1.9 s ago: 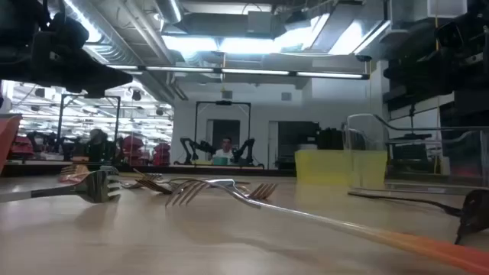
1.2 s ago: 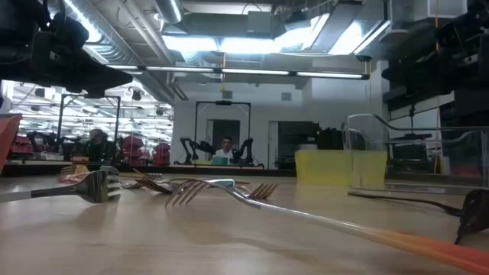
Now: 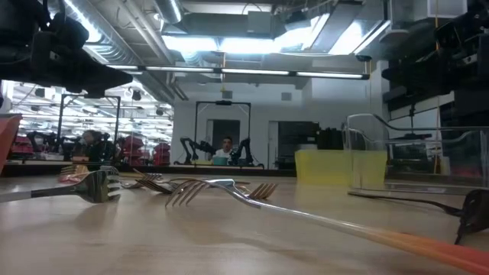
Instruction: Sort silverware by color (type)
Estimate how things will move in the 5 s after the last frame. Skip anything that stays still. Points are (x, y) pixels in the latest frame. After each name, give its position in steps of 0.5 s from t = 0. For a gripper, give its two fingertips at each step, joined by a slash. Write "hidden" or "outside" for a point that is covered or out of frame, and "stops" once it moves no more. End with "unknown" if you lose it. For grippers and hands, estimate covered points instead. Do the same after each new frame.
robot's right gripper: (382, 82)/(382, 82) (382, 82)/(382, 82) (381, 72)/(381, 73) (394, 41)/(382, 56) outside/(399, 10) outside outside/(347, 1) outside (381, 53)/(343, 45) (416, 151)/(370, 136) (426, 207)/(379, 193)

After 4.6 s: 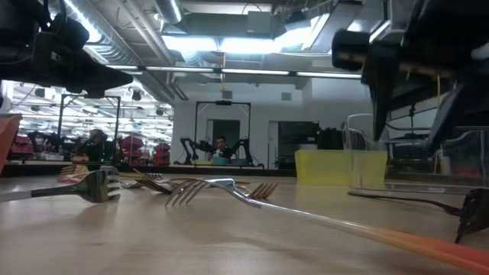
silver fork: (409, 201) (409, 201) (409, 201) (409, 201) (413, 200) (432, 202) (399, 167) (367, 131) (335, 96) (312, 97) (304, 105)
robot's right gripper: (418, 168)/(372, 153) (427, 210)/(379, 195) (444, 216)/(391, 203) (448, 230)/(394, 216) (443, 230)/(416, 223) (432, 228)/(423, 226) (426, 226)/(426, 226) (397, 190)/(397, 190) (322, 103)/(322, 103) (280, 81)/(280, 81) (298, 110)/(298, 110)

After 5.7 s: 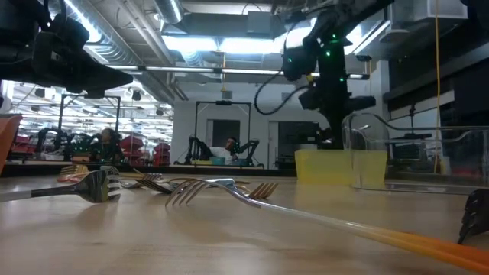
robot's right gripper: (338, 141)/(338, 141) (331, 158)/(331, 158) (328, 162)/(328, 162) (328, 162)/(328, 162) (328, 162)/(328, 162) (327, 162)/(327, 162) (326, 163)/(318, 160) (329, 161)/(320, 158) (330, 152)/(322, 149) (316, 131)/(308, 129) (243, 88)/(238, 85)

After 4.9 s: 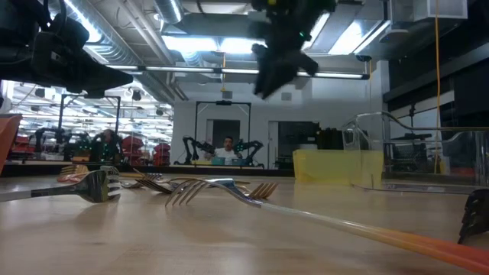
gold fork: (191, 180) (191, 180) (191, 180) (191, 180) (191, 180) (191, 180) (191, 180) (191, 180) (197, 171) (212, 151) (274, 99)
robot's right gripper: (259, 99)/(253, 95) (201, 91)/(200, 89) (191, 148)/(188, 143) (192, 175)/(189, 169) (190, 177)/(188, 170) (191, 178)/(188, 171) (191, 193)/(189, 188) (191, 193)/(190, 192) (191, 188)/(191, 188) (215, 153)/(214, 153) (273, 103)/(273, 103)

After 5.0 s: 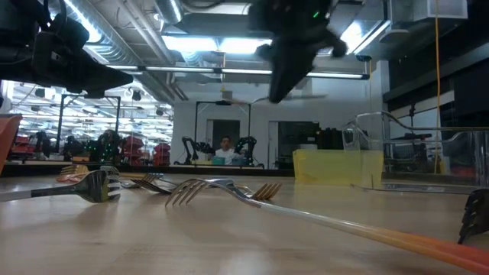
gold fork: (274, 99) (333, 50) (408, 68) (434, 113) (431, 136) (424, 146) (425, 155) (432, 174) (432, 174) (432, 177) (431, 183)
robot's right gripper: (273, 103)/(273, 103) (333, 58)/(332, 58) (407, 81)/(407, 81) (431, 136)/(431, 136) (419, 148)/(419, 148) (413, 154)/(413, 154) (420, 168)/(419, 167) (430, 186)/(430, 186) (431, 187)/(431, 187) (436, 188)/(428, 186) (438, 188)/(426, 186)

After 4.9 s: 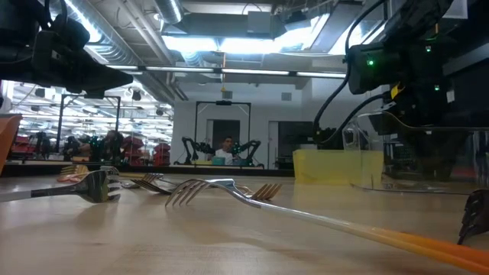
silver fork: (122, 184) (122, 184) (122, 184) (122, 184) (122, 184) (122, 184) (122, 184) (124, 183) (127, 179) (130, 176) (159, 121)
robot's left gripper: (132, 79)/(132, 79) (133, 67)/(133, 67) (126, 22)/(126, 22) (141, 12)/(141, 12) (173, 31)/(173, 31) (176, 85)/(175, 83) (139, 132)/(135, 130) (118, 175)/(111, 177) (111, 187)/(105, 189) (113, 186)/(113, 187) (165, 120)/(165, 120)
robot's right gripper: (438, 189)/(426, 186) (430, 175)/(419, 173) (426, 155)/(416, 153) (409, 128)/(402, 128) (403, 125)/(396, 124) stops

